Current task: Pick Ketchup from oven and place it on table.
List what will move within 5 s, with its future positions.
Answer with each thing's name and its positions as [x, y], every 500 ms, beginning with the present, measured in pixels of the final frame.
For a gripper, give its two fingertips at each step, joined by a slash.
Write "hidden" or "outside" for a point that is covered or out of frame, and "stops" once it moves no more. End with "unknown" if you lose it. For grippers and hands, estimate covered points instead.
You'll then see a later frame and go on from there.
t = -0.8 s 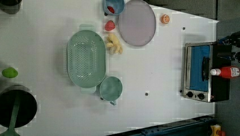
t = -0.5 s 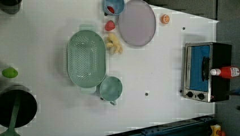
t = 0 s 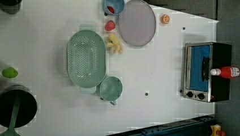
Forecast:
red ketchup bottle: [227, 72] [227, 72] [227, 72] [228, 71] [228, 69] [230, 68] [231, 56] [209, 46] [177, 63] [170, 65] [163, 67]
black robot gripper: outside [237, 66]/[233, 82] outside outside [229, 62]/[228, 76] [231, 61]/[229, 75] [230, 50]/[229, 63] [201, 40]/[206, 53] [170, 57]/[177, 68] [168, 55]/[175, 66] [166, 53]/[174, 65]

